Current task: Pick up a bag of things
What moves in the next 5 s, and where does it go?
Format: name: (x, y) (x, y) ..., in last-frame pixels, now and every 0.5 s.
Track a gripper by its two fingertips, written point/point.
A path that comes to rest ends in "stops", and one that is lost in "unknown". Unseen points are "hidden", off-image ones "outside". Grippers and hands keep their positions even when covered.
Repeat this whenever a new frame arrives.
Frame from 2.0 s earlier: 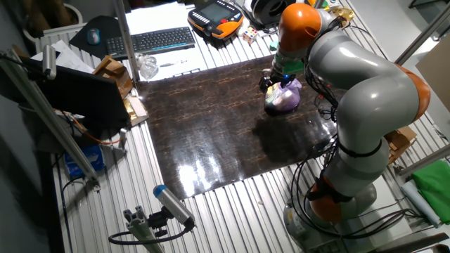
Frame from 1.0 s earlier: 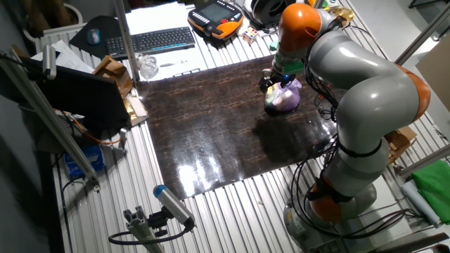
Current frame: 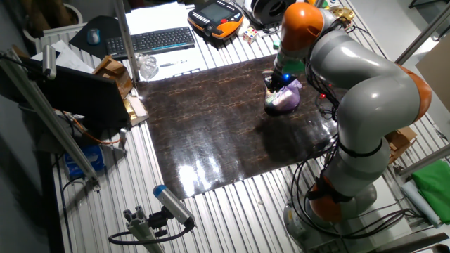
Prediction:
gripper: (271, 91)/(275, 91) (275, 90)/(275, 90) (278, 89)/(278, 89) (278, 88)/(278, 88) (277, 86)/(277, 86) (277, 86)/(277, 86) (275, 86)/(275, 86) (276, 87)/(276, 87) (276, 87)/(276, 87) (276, 87)/(277, 87) (274, 88)/(281, 84)

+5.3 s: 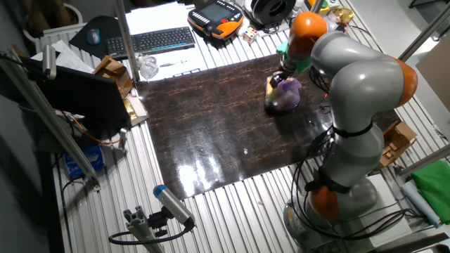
purple plastic bag of items: (283, 94) (283, 94) (283, 94) (283, 94) (283, 94) (282, 94) (281, 94) (277, 92) (272, 90) (269, 90) (267, 91)
gripper: (273, 86)/(283, 79) (275, 86)/(286, 78) (278, 88)/(287, 81) (277, 90)/(287, 83) (279, 91)/(286, 86) (279, 92)/(286, 87) (281, 91)/(283, 89) (280, 88)/(281, 87) (275, 83)/(276, 83) (271, 83)/(272, 83) (271, 84)/(272, 84)

